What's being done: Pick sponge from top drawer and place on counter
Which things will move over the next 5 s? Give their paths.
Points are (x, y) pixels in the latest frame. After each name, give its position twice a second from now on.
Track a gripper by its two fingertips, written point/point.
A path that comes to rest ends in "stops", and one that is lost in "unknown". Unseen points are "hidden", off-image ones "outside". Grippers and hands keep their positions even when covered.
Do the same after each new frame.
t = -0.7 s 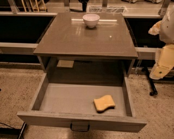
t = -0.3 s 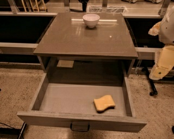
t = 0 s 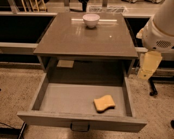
yellow sponge: (104, 103) (104, 103) (104, 103) (104, 103) (104, 103) (104, 103) (104, 103) (104, 103) (104, 101) (105, 96) (109, 88)
robot gripper with yellow fingers: (142, 78)/(137, 37) (122, 94)/(115, 58) (114, 100)/(107, 66) (113, 101)/(105, 68) (112, 105)/(102, 74) (112, 109)/(99, 80) (113, 113)/(97, 85) (110, 114)/(96, 90) (107, 110)/(98, 93) (106, 103)/(101, 91) (110, 94)/(105, 82)

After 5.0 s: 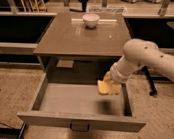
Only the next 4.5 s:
yellow sponge: (109, 88) (112, 74) (112, 59) (109, 49) (106, 45) (101, 44) (98, 42) (96, 41) (96, 44) (95, 47)
robot gripper with yellow fingers: (110, 94)/(105, 82) (112, 80)/(108, 70) (113, 65)/(109, 54) (110, 55)/(107, 44) (106, 51)/(104, 40) (102, 49)/(100, 39) (98, 48)/(96, 38) (95, 47)/(94, 37) (94, 49)/(96, 33) (96, 52)/(101, 28)

